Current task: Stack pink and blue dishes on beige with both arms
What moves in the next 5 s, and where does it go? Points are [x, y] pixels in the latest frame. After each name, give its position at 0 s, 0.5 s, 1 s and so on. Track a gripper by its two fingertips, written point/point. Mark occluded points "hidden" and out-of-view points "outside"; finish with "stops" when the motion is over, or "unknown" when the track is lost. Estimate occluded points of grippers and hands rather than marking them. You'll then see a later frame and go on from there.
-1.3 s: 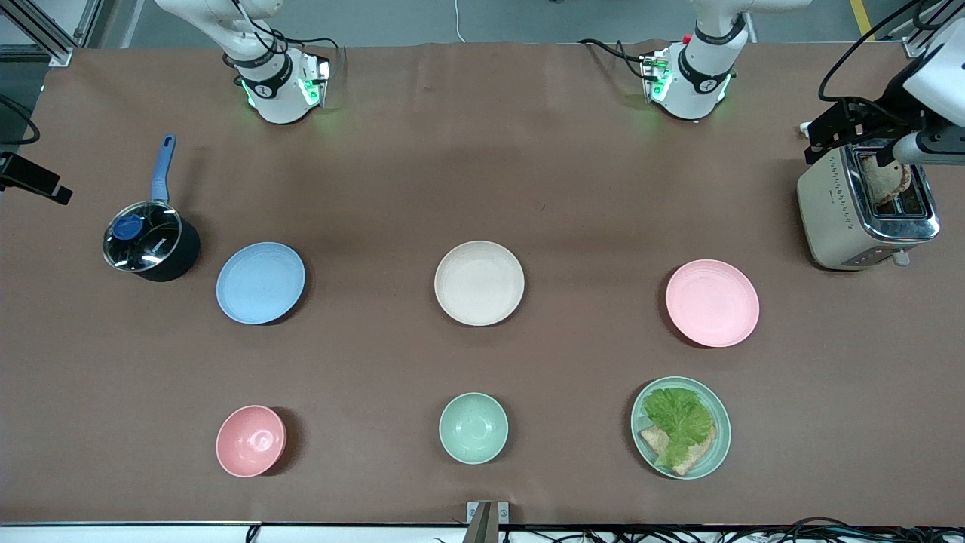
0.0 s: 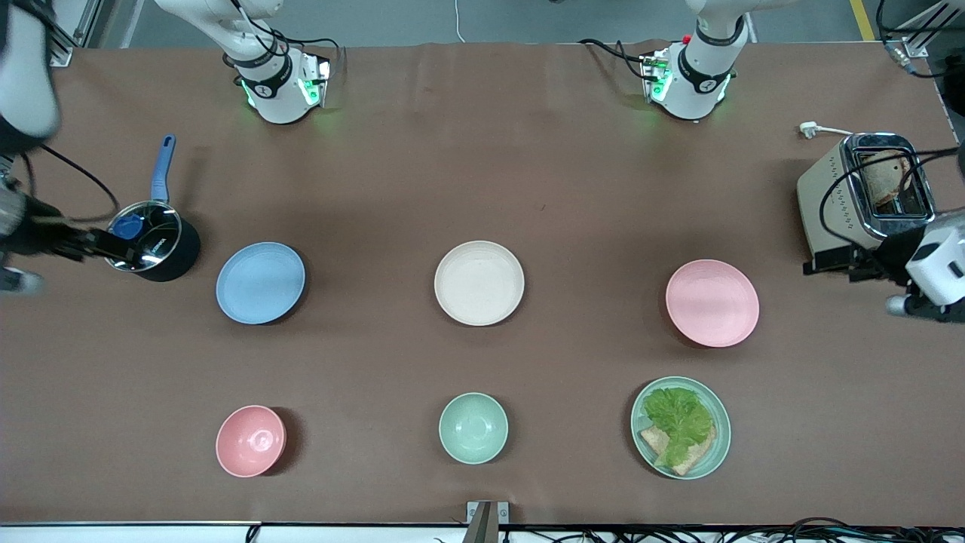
blue plate: [261, 282] [261, 282] [261, 282] [264, 282] [268, 281] [272, 281] [283, 287] [294, 293] [306, 298] [379, 292] [446, 284]
pink plate: [712, 302] [712, 302] [712, 302] [681, 294] [649, 285] [616, 278] [573, 278] [530, 279] [488, 279] stops
robot's left gripper: [806, 271]/[849, 278] [775, 298]/[803, 311] [751, 302]/[770, 312] [745, 304]/[754, 309] [735, 302]/[737, 303] [659, 286]/[661, 286] [558, 277]/[560, 277] [532, 271]/[534, 271] [530, 273]/[532, 273] [526, 289]/[549, 288] [640, 290]/[691, 285]
robot's right gripper: [87, 257]/[136, 260] [161, 300]/[203, 296] [192, 308]/[229, 300] [209, 309]/[238, 297] [225, 302]/[245, 294] [236, 298]/[239, 297] [234, 293]/[235, 293] [207, 295]/[208, 294] [264, 308]/[266, 308] [336, 306]/[338, 305] [406, 287]/[408, 287]

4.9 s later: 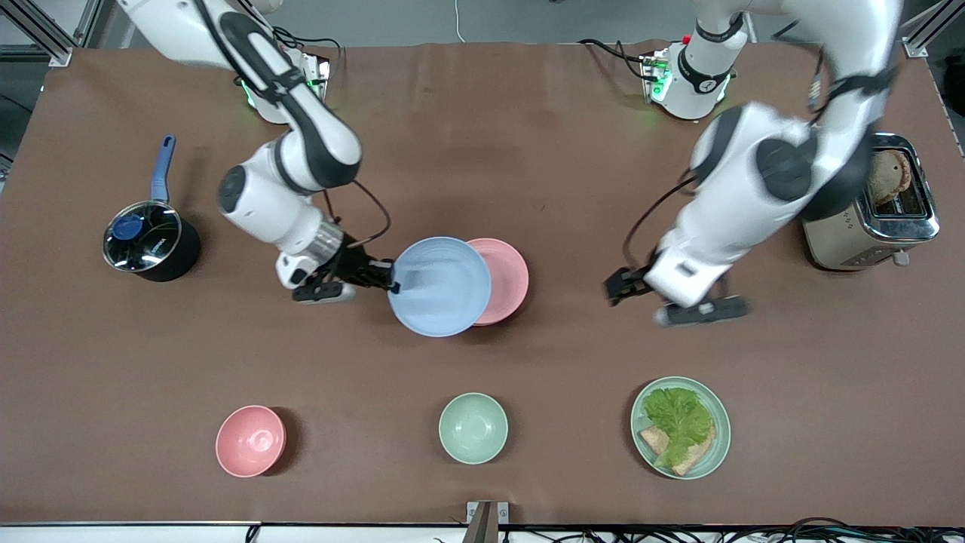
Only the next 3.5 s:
blue plate: [439, 287] [474, 274] stops
robot's left gripper: [614, 300]/[662, 295] [755, 225]/[818, 224] [816, 166]/[883, 167] [825, 153]/[892, 153] [835, 155]/[902, 153] [833, 160]/[900, 162] stops
robot's right gripper: [395, 290]/[397, 290] [434, 278]/[436, 277] [434, 281]/[438, 281] [419, 290]/[440, 287] [332, 294]/[367, 291] [154, 262]/[200, 265] [25, 216]/[80, 225] outside/[42, 213]

